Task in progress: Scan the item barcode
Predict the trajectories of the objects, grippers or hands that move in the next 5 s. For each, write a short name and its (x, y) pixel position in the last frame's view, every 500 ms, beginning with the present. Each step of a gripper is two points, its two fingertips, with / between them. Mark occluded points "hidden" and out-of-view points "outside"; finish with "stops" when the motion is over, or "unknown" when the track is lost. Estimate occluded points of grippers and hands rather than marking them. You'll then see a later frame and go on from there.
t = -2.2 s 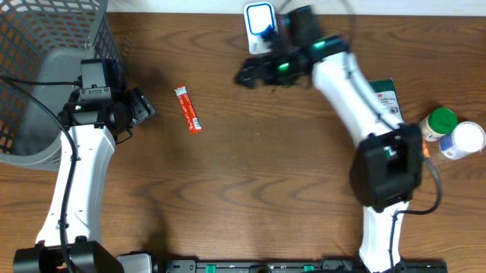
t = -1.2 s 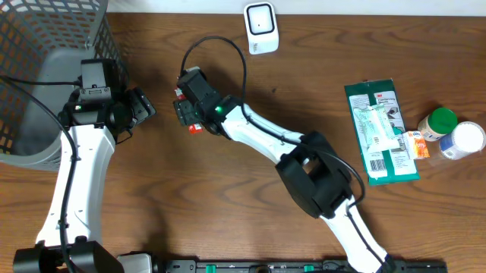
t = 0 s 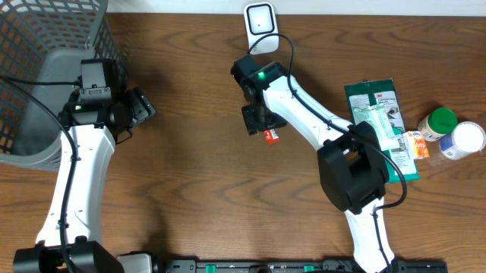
red stick sachet: (264, 120) (263, 124) (259, 132) (258, 140) (264, 142) (267, 143) (267, 143) (267, 144) (269, 143) (267, 142) (263, 130)
robot's right gripper: (255, 130)/(272, 126) (267, 91)/(267, 91) (261, 104)/(261, 104) (251, 143)/(251, 143) (250, 125)/(261, 121) (238, 122)/(263, 120) (252, 144)/(270, 146) (264, 144)/(268, 144) (260, 148)/(275, 149) (268, 151)/(268, 151) (265, 138)/(265, 138)

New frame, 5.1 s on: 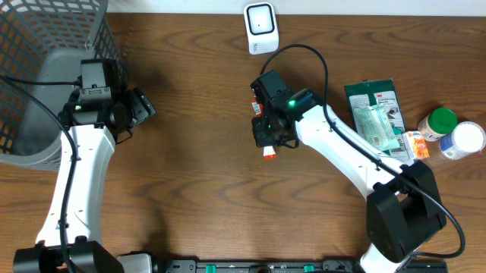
red stick sachet: (263, 128) (270, 143) (271, 143) hidden hidden hidden hidden hidden hidden hidden hidden
robot's left gripper: (115, 124)/(143, 105) (123, 128)/(150, 109) (168, 127)/(194, 116) (241, 146)/(261, 144) (261, 159)/(281, 160) (264, 155)/(280, 155) (261, 148)/(277, 148) (250, 145)/(263, 147) (248, 145)/(264, 147) (248, 144)/(265, 146) (252, 143)/(264, 145)
robot's right gripper: (265, 137)/(265, 137) (256, 150)/(277, 150) (263, 131)/(291, 136) (300, 116)/(331, 127) (302, 117)/(333, 128) (302, 117)/(333, 128) (302, 117)/(333, 127) (302, 117)/(333, 127) (302, 118)/(333, 128) (319, 117)/(351, 129) (324, 118)/(356, 130)

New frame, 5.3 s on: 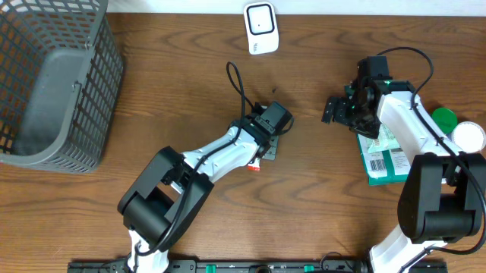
red stick sachet: (259, 144) (261, 149) (265, 134) (267, 131) (268, 130) (269, 129) (270, 126) (270, 125) (267, 127) (264, 127) (258, 101)
robot's left gripper: (256, 145)/(258, 146) (260, 149)/(261, 150) (266, 137)/(267, 137) (269, 134)/(270, 135) (269, 134)/(270, 135) (261, 130)/(278, 139) (260, 134)/(277, 142) (265, 138)/(270, 141) (266, 139)/(268, 140) (262, 138)/(264, 139) (255, 119)/(257, 120)
robot's right gripper: (324, 118)/(356, 130) (321, 118)/(352, 130) (296, 115)/(318, 127) (273, 117)/(283, 122) (267, 120)/(272, 122) (270, 119)/(270, 119) (272, 114)/(272, 114) (273, 114)/(273, 114) (276, 105)/(287, 115) (295, 90)/(308, 104) (287, 94)/(296, 105)

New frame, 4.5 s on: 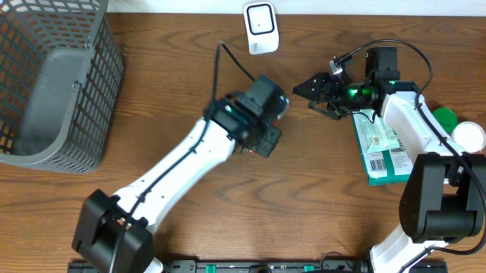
red stick sachet: (264, 127) (258, 101) (267, 107) (257, 107) (258, 108) (263, 107) (265, 104) (263, 99) (264, 95) (266, 90) (267, 88)
robot's left gripper: (262, 138)/(264, 139) (255, 119)/(257, 120) (260, 125)/(262, 126) (251, 124)/(253, 125) (253, 126)/(255, 127) (252, 126)/(256, 128) (247, 124)/(262, 130) (247, 120)/(266, 128) (252, 117)/(264, 123) (244, 113)/(263, 122) (245, 112)/(261, 118)
robot's right gripper: (295, 90)/(308, 104) (287, 94)/(296, 105) (271, 92)/(275, 99) (271, 94)/(274, 102) (259, 96)/(263, 101) (260, 91)/(260, 91) (261, 88)/(261, 88) (261, 83)/(261, 83) (260, 77)/(260, 77) (266, 74)/(266, 74) (267, 71)/(267, 71)

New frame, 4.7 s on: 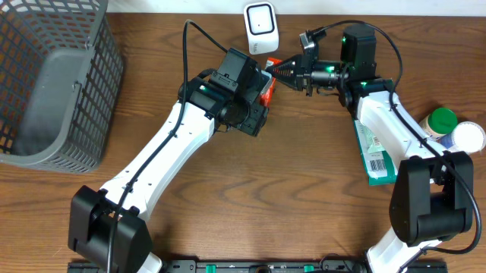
red stick sachet: (267, 88) (267, 87) (267, 86) (267, 86) (263, 87) (256, 88) (251, 88) (249, 82) (247, 77) stops
robot's left gripper: (243, 113)/(262, 121) (248, 110)/(264, 117) (246, 106)/(269, 116) (260, 113)/(262, 114) (258, 119)/(260, 120) (254, 128)/(256, 129) (257, 122)/(259, 122) (253, 107)/(253, 106) (256, 106)/(256, 106) (256, 106)/(256, 105) (250, 108)/(257, 107)
robot's right gripper: (267, 71)/(267, 71) (266, 71)/(266, 71) (266, 68)/(266, 68) (263, 67)/(263, 67) (260, 61)/(263, 75) (274, 58)/(280, 77) (261, 82)/(266, 88) (258, 91)/(257, 92) (247, 90)/(246, 89) (242, 89)/(242, 89) (239, 89)/(239, 89)

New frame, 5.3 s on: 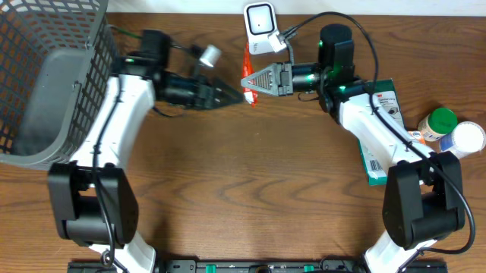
red stick sachet: (248, 74) (252, 55) (255, 36) (258, 17) (255, 25) (256, 25) (255, 26) (258, 33) (314, 44) (375, 80) (398, 103)
robot's left gripper: (228, 100)/(238, 96) (180, 90)/(193, 82) (176, 98)/(198, 86) (182, 101)/(208, 91) stops
robot's right gripper: (245, 82)/(245, 82) (279, 81)/(280, 81) (282, 42)/(282, 42) (254, 9)/(254, 9) (244, 29)/(244, 29) (244, 28)/(245, 28) (242, 28)/(242, 29) (238, 38)/(238, 39) (306, 32)/(306, 32) (377, 96)/(378, 96) (368, 117)/(406, 115)

